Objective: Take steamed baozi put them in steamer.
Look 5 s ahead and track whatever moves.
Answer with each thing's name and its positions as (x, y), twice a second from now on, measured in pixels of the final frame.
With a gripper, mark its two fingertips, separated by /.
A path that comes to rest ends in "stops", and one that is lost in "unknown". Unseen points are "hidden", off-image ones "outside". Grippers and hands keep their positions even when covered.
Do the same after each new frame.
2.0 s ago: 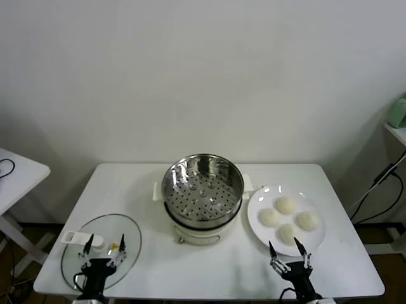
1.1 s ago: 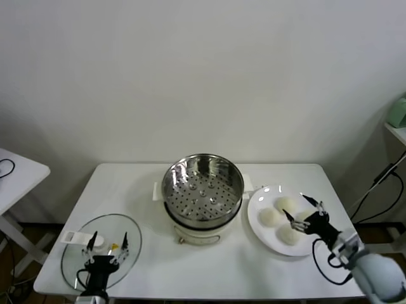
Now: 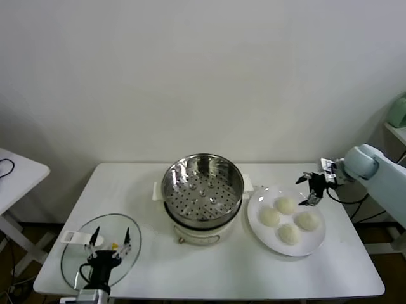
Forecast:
white baozi: (285, 205) (285, 205) (285, 205) (285, 205) (286, 203) (275, 195) (250, 177) (225, 160) (209, 164) (205, 174) (205, 175)
robot's left gripper: (98, 229)/(126, 229) (93, 231)/(122, 230) (93, 232)/(121, 232) (93, 234)/(121, 233) (92, 234)/(121, 233) (91, 234)/(120, 233) (94, 235)/(122, 235) (92, 235)/(121, 235) (92, 236)/(121, 235) stops
robot's right gripper: (295, 185)/(297, 206) (287, 192)/(291, 212) (284, 196)/(289, 216) (283, 195)/(287, 214) (283, 197)/(287, 213) (281, 181)/(286, 198) (256, 141)/(268, 157) (213, 145)/(230, 156) (197, 168)/(215, 174) (196, 174)/(214, 178) (194, 175)/(216, 178)

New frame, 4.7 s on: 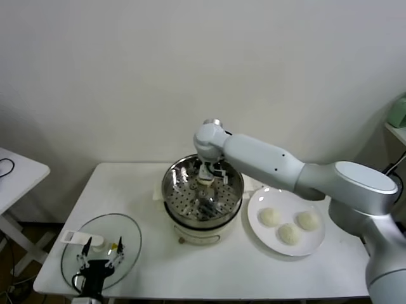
white baozi: (270, 217) (270, 217) (270, 217) (270, 217) (270, 217) (270, 217) (270, 217) (271, 210) (272, 201) (273, 193) (245, 173)
robot's left gripper: (90, 239)/(119, 238) (90, 238)/(119, 237) (90, 235)/(119, 234) (87, 231)/(117, 227) (87, 231)/(117, 227) (83, 233)/(113, 229) (82, 234)/(112, 229) (81, 233)/(111, 228) (81, 233)/(111, 228) (82, 231)/(112, 226) (82, 230)/(112, 225)
robot's right gripper: (196, 176)/(215, 179) (194, 172)/(217, 176) (217, 152)/(239, 165) (264, 159)/(273, 182) (281, 195)/(286, 218) (274, 204)/(278, 226) (269, 206)/(272, 227) (267, 208)/(270, 228) (268, 209)/(271, 227) (271, 182)/(272, 199) (251, 148)/(252, 166)

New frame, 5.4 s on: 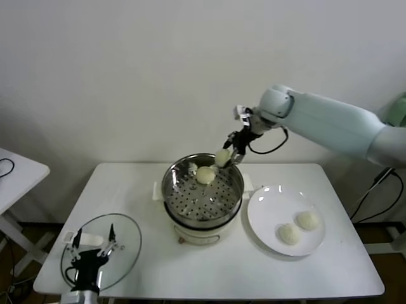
white baozi: (223, 158) (209, 169) (196, 180) (184, 190) stops
robot's left gripper: (80, 231)/(110, 225) (80, 229)/(110, 224) (80, 230)/(110, 225) (80, 232)/(110, 227) (80, 233)/(110, 228) (81, 233)/(111, 228) (81, 233)/(111, 228) (82, 235)/(112, 231) stops
robot's right gripper: (218, 154)/(220, 172) (190, 174)/(193, 192) (182, 181)/(184, 199) (181, 185)/(184, 202) (182, 180)/(186, 201) (202, 171)/(209, 193) (256, 178)/(265, 201) (289, 208)/(298, 231) (290, 219)/(298, 242) (282, 221)/(291, 244) (282, 224)/(291, 246)

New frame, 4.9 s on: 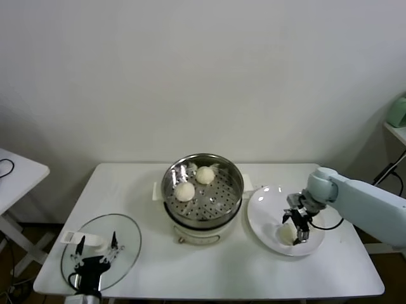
white baozi: (289, 234) (289, 231) (280, 214) (259, 180) (231, 164) (209, 185) (205, 200) (204, 208) stops
robot's left gripper: (83, 238)/(112, 233) (83, 238)/(113, 233) (84, 237)/(113, 233) (85, 237)/(114, 232) (84, 238)/(114, 234) (87, 237)/(117, 234) (88, 235)/(117, 232) (89, 235)/(119, 232) (90, 235)/(119, 232) (90, 235)/(119, 232) (88, 232)/(118, 229)
robot's right gripper: (282, 224)/(292, 246) (283, 226)/(291, 244) (277, 207)/(285, 224) (258, 159)/(274, 172) (219, 165)/(238, 170) (196, 189)/(216, 190) (194, 204)/(214, 204) (193, 214)/(214, 212) (190, 214)/(215, 210) (196, 198)/(222, 196) (234, 165)/(256, 181)

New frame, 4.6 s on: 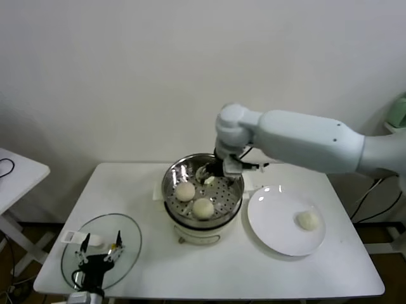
white baozi: (308, 220) (308, 220) (308, 220) (308, 220) (308, 220) (308, 220) (308, 220) (305, 214) (285, 182) (261, 168) (238, 175)
robot's left gripper: (89, 235)/(118, 232) (89, 231)/(119, 227) (89, 232)/(118, 229) (88, 235)/(117, 231) (86, 235)/(116, 232) (87, 235)/(116, 231) (88, 232)/(117, 229) (88, 232)/(117, 228) (91, 228)/(120, 225) (95, 225)/(124, 222) (96, 220)/(126, 218)
robot's right gripper: (202, 188)/(228, 190) (252, 161)/(270, 180) (302, 185)/(312, 207) (314, 206)/(322, 228) (306, 209)/(314, 230) (303, 211)/(310, 232) (304, 212)/(311, 232) (302, 211)/(308, 228) (286, 178)/(289, 195) (250, 148)/(252, 165) (223, 160)/(225, 178)

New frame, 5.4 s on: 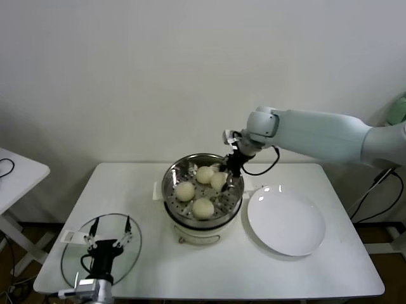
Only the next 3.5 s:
white baozi: (219, 181) (223, 186) stops
robot's left gripper: (97, 220)/(126, 217) (97, 220)/(126, 218) (102, 219)/(131, 217) (102, 219)/(131, 217) (102, 220)/(131, 218) (102, 222)/(131, 220) (104, 226)/(133, 224) (102, 228)/(131, 226)
robot's right gripper: (219, 175)/(221, 192) (223, 182)/(225, 199) (223, 184)/(225, 201) (222, 180)/(224, 200) (221, 166)/(223, 188) (234, 158)/(234, 180) (262, 154)/(255, 177) (273, 149)/(256, 169)

